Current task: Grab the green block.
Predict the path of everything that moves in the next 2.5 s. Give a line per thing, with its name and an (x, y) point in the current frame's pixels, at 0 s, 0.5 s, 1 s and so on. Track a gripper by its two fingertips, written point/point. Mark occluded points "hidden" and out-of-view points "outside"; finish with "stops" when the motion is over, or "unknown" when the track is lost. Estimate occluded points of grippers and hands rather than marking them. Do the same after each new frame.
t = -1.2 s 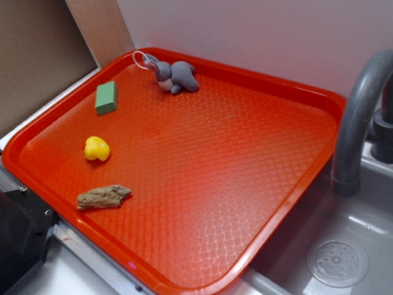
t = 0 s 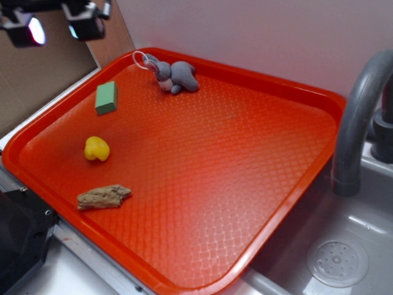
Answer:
green block: (106, 98) (106, 98) (106, 98) (106, 99) (106, 100) (80, 67)
robot's right gripper: (39, 42)/(88, 37) (71, 62)/(113, 55) (78, 89)/(117, 84) (91, 102)/(127, 97) (95, 104)/(122, 100) (81, 74)/(107, 75)

